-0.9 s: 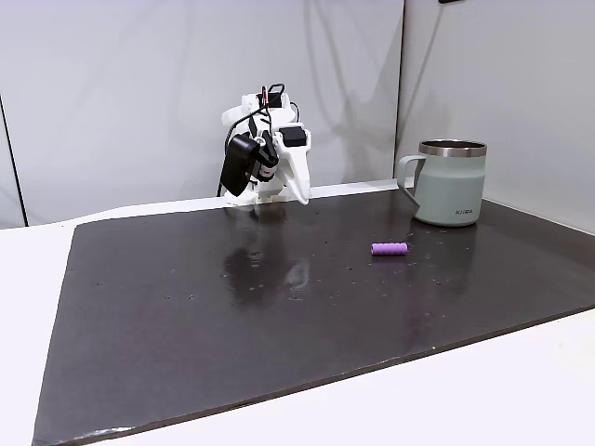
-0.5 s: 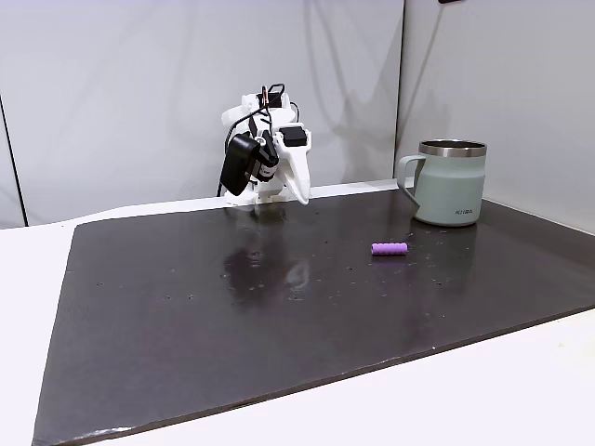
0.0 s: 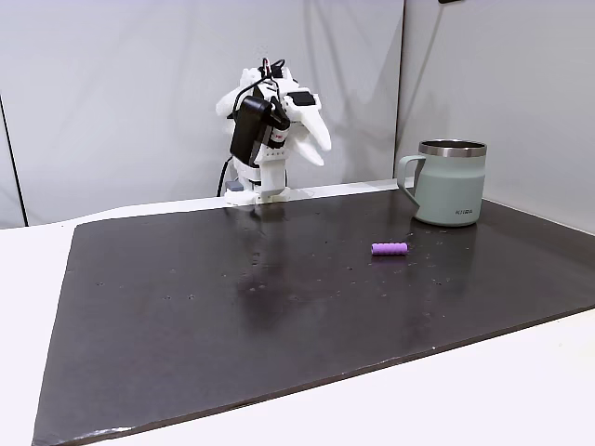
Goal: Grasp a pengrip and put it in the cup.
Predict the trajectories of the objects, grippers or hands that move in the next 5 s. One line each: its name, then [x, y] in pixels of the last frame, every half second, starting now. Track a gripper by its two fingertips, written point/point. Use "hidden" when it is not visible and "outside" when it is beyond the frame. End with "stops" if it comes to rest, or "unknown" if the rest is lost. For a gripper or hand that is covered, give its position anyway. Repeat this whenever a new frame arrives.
purple pen grip: [390, 249] [390, 249] [390, 249] [390, 249] [390, 249] [394, 249] [395, 248] [404, 206] [429, 149] [455, 102] [456, 98]
white robot gripper: [328, 150]/[322, 164] [355, 132]/[349, 144] [362, 168]/[356, 170] [373, 203]/[367, 197] [394, 234]/[386, 225] [400, 257]/[391, 245] [398, 255]/[393, 249] [406, 211]/[401, 207] [432, 151]/[424, 150] [460, 101]/[449, 104] [462, 97]/[451, 102]

